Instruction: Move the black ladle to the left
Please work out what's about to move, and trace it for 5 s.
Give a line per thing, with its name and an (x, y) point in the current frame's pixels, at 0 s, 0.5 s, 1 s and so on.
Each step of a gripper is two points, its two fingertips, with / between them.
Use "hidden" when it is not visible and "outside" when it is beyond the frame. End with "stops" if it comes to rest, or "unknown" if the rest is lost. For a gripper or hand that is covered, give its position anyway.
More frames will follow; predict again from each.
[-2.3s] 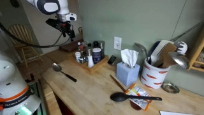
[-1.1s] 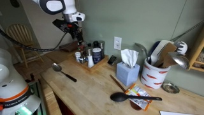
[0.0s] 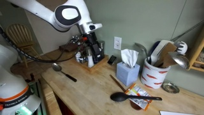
gripper: (100, 61)/(97, 58) (101, 68)/(98, 69) (101, 73)/(97, 74) (105, 73)/(101, 76) (112, 81)/(108, 83) (118, 85)/(113, 87) (122, 88)/(117, 91) (123, 92)/(118, 95) (123, 95)/(119, 97) (123, 98)/(121, 99) (125, 97)/(125, 98)

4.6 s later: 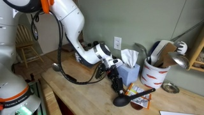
black ladle: (133, 97) (133, 97) (136, 101) (120, 103) (110, 97) (100, 91) (92, 85) (92, 85) (83, 86) (73, 86) (76, 82)
orange and white packet: (138, 96) (138, 96) (138, 96) (135, 96) (134, 96) stops
gripper: (123, 98)/(122, 98) (125, 98)/(125, 98) (128, 103)/(128, 103) (114, 107)/(114, 107) (91, 107)/(91, 106) (80, 101)/(80, 100) (76, 90)/(76, 89) (76, 90)/(76, 89) (65, 93)/(65, 92) (55, 93)/(55, 92) (59, 90)/(59, 89)

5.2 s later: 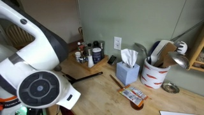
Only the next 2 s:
gripper: (64, 89)/(64, 88) (72, 88)/(72, 87) (72, 89)/(72, 88) (74, 93)/(72, 84) (72, 93)/(75, 76)

